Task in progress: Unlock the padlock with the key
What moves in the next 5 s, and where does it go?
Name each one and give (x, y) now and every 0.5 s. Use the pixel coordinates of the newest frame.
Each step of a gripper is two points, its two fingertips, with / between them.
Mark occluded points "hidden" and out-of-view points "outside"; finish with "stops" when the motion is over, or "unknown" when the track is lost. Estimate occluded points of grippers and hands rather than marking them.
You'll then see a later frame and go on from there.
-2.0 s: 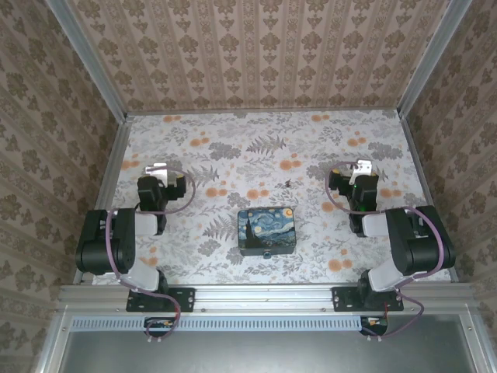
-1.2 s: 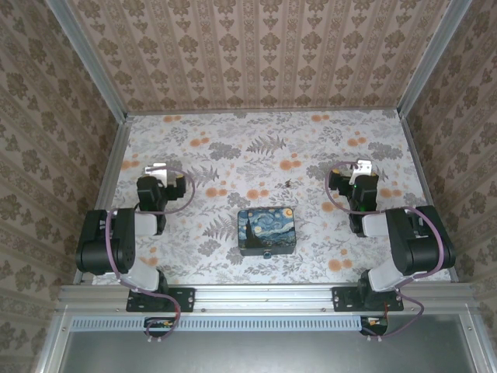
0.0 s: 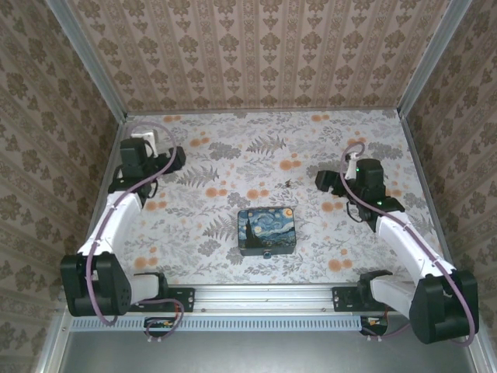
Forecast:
Starry Night tin box: (266, 231) (266, 231) (266, 231) (256, 230) (220, 228) (213, 202) (237, 169) (256, 166) (262, 173) stops
small blue padlock: (267, 255) (267, 255) (267, 255) (256, 254) (224, 250) (222, 218) (244, 187) (255, 186) (260, 193) stops
robot's left gripper: (155, 157)/(179, 152) (204, 198)/(227, 197) (225, 225)/(247, 225) (229, 228)/(250, 224) (194, 232)/(209, 221) (188, 214)/(203, 201) (216, 175)/(232, 165) (234, 164)/(252, 157) (237, 170)/(255, 162) (217, 175)/(236, 166) (215, 181)/(234, 171)
robot's right gripper: (319, 175)/(341, 178) (293, 213)/(311, 215) (290, 230)/(306, 232) (275, 231)/(283, 231) (238, 222)/(245, 222) (224, 186)/(231, 187) (254, 158)/(259, 160) (271, 163)/(279, 168) (278, 161)/(290, 168) (292, 172)/(301, 176) (287, 176)/(294, 179)

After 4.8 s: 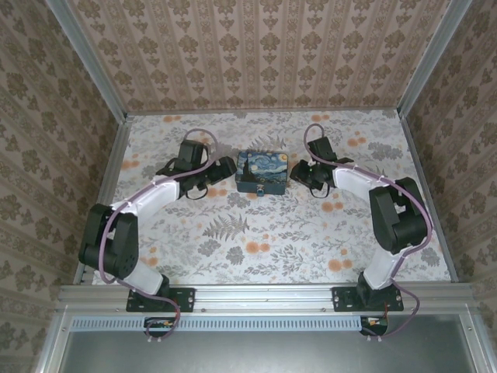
small metal keys on ring: (288, 183) (288, 183) (288, 183) (288, 183) hidden hidden hidden (266, 220) (258, 213) (251, 207) (250, 207)
robot's left gripper: (214, 178)/(233, 168) (215, 185)/(234, 176) (215, 188)/(235, 178) (207, 183)/(228, 173) (198, 186)/(220, 174) (198, 188)/(219, 177) (213, 201)/(235, 193) (224, 206)/(245, 196) (240, 205)/(253, 197) (248, 200)/(256, 195) (250, 199)/(255, 196)
robot's right gripper: (293, 176)/(300, 180) (283, 172)/(290, 175) (286, 178)/(297, 182) (283, 182)/(294, 185) (288, 184)/(294, 185) (291, 194)/(291, 194) (282, 222)/(283, 222) (268, 221)/(268, 221) (259, 213)/(260, 213) (253, 207)/(254, 207) (253, 209)/(254, 209)

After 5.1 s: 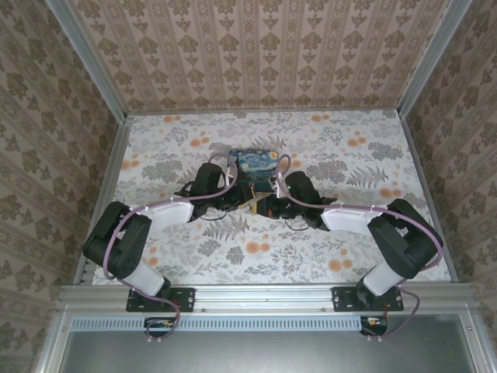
small metal keys on ring: (250, 207) (250, 207) (249, 199) (247, 185) (246, 173) (244, 168) (245, 168) (246, 170) (247, 175) (251, 181) (256, 188)
robot's left gripper: (250, 199)/(254, 196) (251, 200)/(253, 199) (252, 199)/(252, 199) (247, 184)/(247, 184) (246, 160)/(246, 160) (242, 155)/(242, 155) (245, 156)/(245, 156) (246, 156)/(246, 156) (245, 156)/(246, 156) (223, 164)/(233, 155) (235, 185)/(245, 171)
robot's right gripper: (253, 209)/(254, 209) (253, 209)/(253, 209) (252, 208)/(254, 209) (266, 186)/(283, 193) (276, 164)/(284, 173) (254, 163)/(256, 166) (249, 163)/(251, 165) (247, 166)/(248, 167) (246, 168)/(246, 168) (253, 179)/(253, 179) (258, 187)/(259, 187)

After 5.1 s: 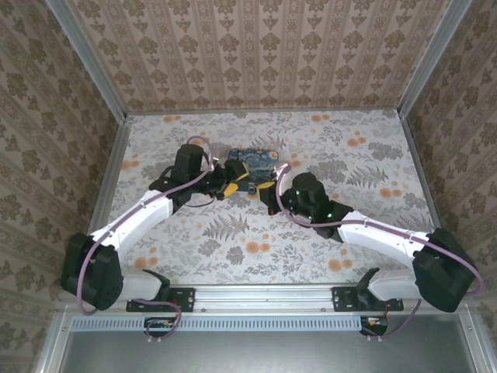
small metal keys on ring: (257, 189) (253, 186) hidden hidden hidden (244, 180) (240, 173) (237, 170) (237, 166) stops
robot's left gripper: (237, 186)/(247, 172) (250, 188)/(257, 177) (254, 186)/(260, 179) (256, 183)/(258, 179) (257, 181)/(257, 181) (247, 174)/(247, 174) (243, 167)/(243, 167) (238, 159)/(238, 159) (236, 155)/(236, 155) (237, 151)/(237, 151) (239, 152)/(239, 152)
robot's right gripper: (258, 188)/(258, 188) (256, 189)/(257, 188) (253, 186)/(253, 185) (253, 186)/(253, 186) (253, 187)/(253, 186) (263, 180)/(291, 165) (268, 181)/(294, 175) (258, 163)/(268, 169) (250, 161)/(252, 164) (245, 159)/(248, 163) (242, 161)/(243, 164)

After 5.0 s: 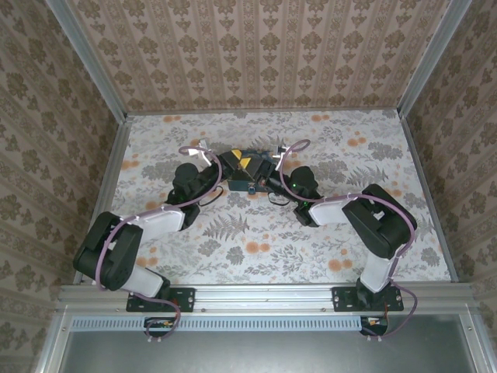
small metal keys on ring: (239, 164) (240, 165) (240, 165) (240, 166) (242, 168) (250, 171) (261, 175) (261, 179) (254, 180) (251, 179) (250, 178)
robot's left gripper: (239, 152)/(239, 152) (240, 152)/(240, 152) (240, 152)/(240, 152) (240, 152)/(240, 152) (242, 154)/(243, 153) (221, 156)/(229, 150) (226, 189)/(243, 188) (231, 189)/(247, 184) (244, 175)/(251, 168) (248, 170)/(252, 165) (249, 167)/(251, 165)
robot's right gripper: (241, 161)/(243, 164) (240, 163)/(241, 165) (240, 164)/(241, 166) (241, 165)/(242, 165) (243, 167)/(243, 167) (255, 171)/(255, 171) (268, 173)/(268, 173) (270, 180)/(270, 181) (260, 181)/(260, 181) (255, 179)/(255, 179) (253, 180)/(253, 180)

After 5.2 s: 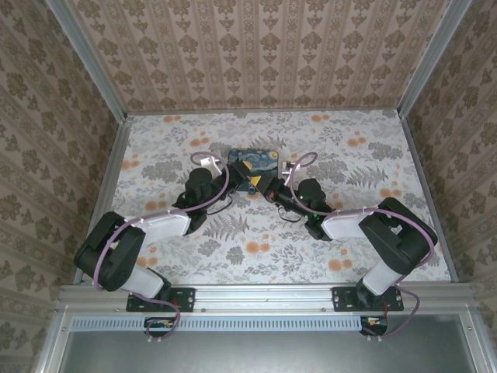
robot's left gripper: (249, 167)/(251, 165) (250, 166)/(250, 166) (247, 159)/(247, 159) (252, 156)/(252, 156) (251, 155)/(251, 155) (250, 157)/(250, 157) (249, 157)/(249, 157) (249, 157)/(249, 157) (249, 158)/(249, 158) stops
robot's right gripper: (253, 180)/(253, 180) (252, 179)/(253, 180) (270, 165)/(277, 170) (264, 165)/(267, 168) (252, 172)/(255, 173) (252, 170)/(254, 172) (249, 167)/(251, 169) (247, 168)/(249, 170) stops

